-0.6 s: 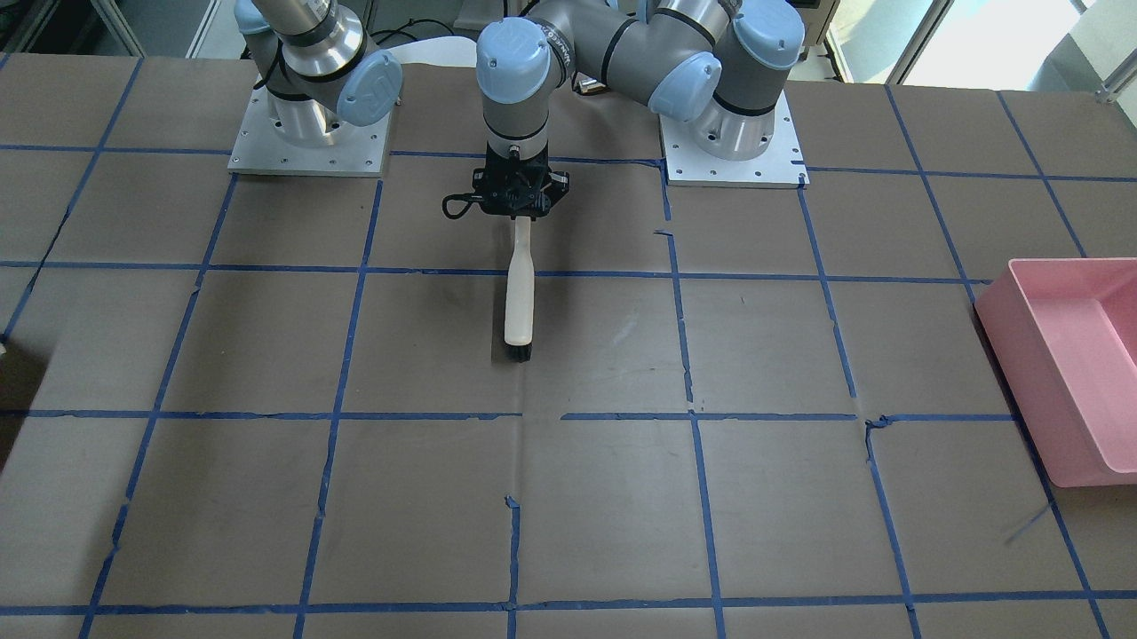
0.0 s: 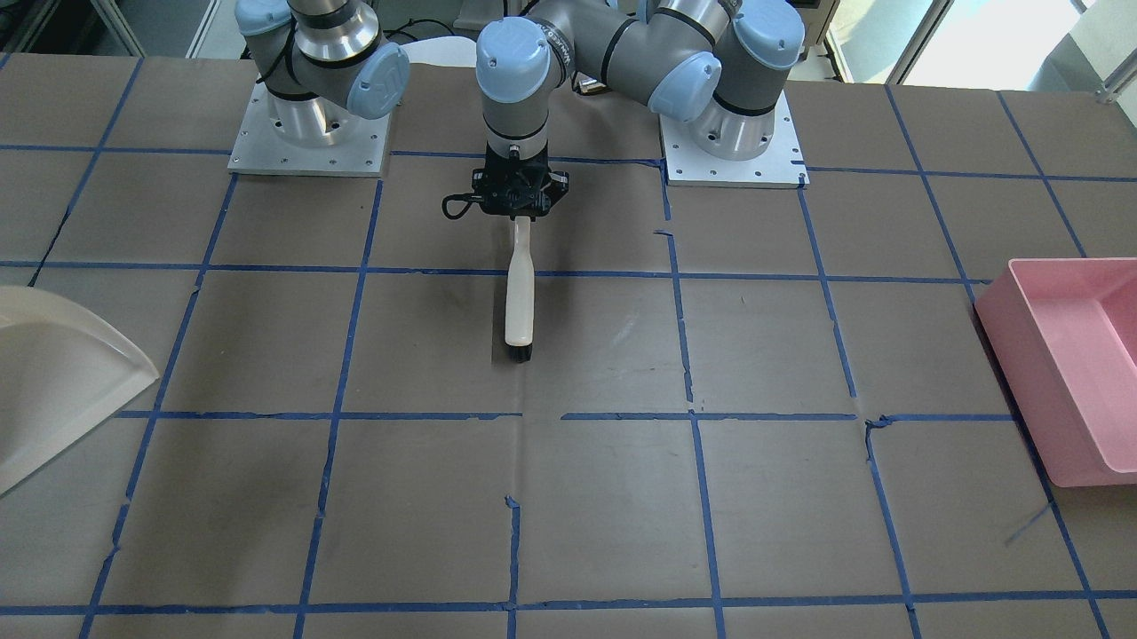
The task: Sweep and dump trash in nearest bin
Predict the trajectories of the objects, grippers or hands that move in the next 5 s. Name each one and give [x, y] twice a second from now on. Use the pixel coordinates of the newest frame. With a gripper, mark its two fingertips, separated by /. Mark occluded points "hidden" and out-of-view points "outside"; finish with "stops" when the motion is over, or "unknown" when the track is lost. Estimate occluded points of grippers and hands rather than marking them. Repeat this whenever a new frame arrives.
white plastic dustpan: [25, 380] [111, 438] [197, 495] [289, 521] [380, 547] [459, 542] [507, 531] [512, 522] [518, 517] stops
robot's left gripper: [529, 219]/[517, 219] [530, 219]/[516, 218] [547, 217]/[490, 214] [539, 216]/[478, 211] [571, 240]/[507, 229] [641, 277]/[575, 263] [708, 275]/[636, 264] [739, 250]/[662, 241] [745, 238]/[668, 226] [755, 216]/[679, 205] [774, 223]/[698, 214]
robot's right gripper: outside [19, 299]/outside [155, 344]/[124, 356] [281, 384]/[251, 393] [382, 411]/[354, 415] [457, 407]/[431, 411] [515, 403]/[491, 406] [523, 400]/[500, 401] stops

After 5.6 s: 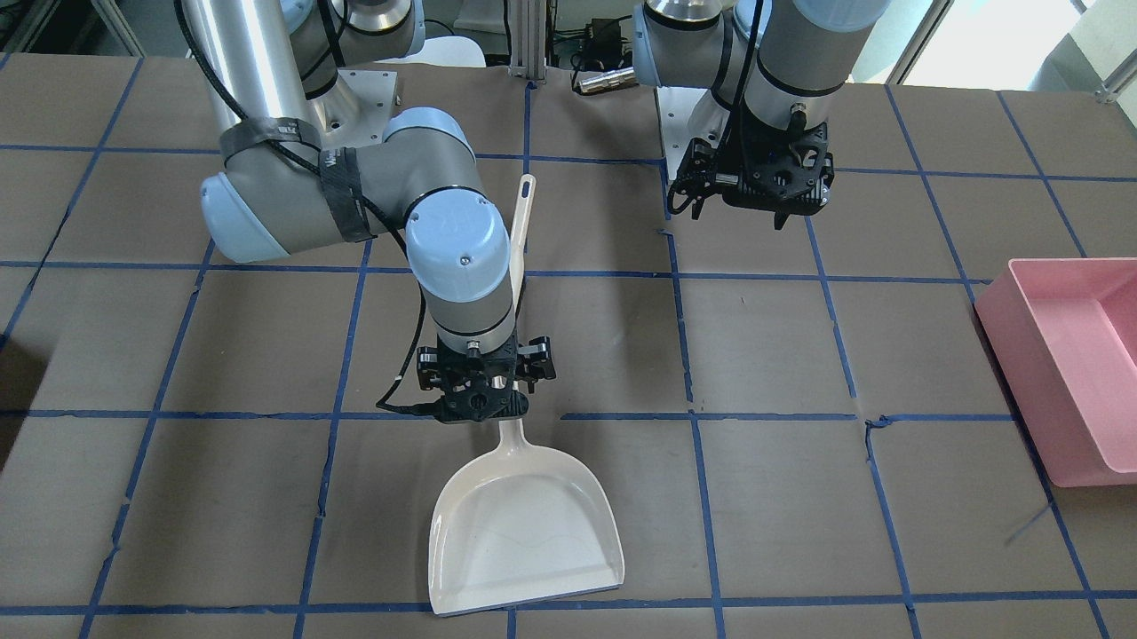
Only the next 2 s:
robot's right gripper: [528, 384]/[459, 389] [439, 314]/[359, 322] [352, 203]/[263, 212] [344, 180]/[252, 183] [341, 179]/[249, 182]

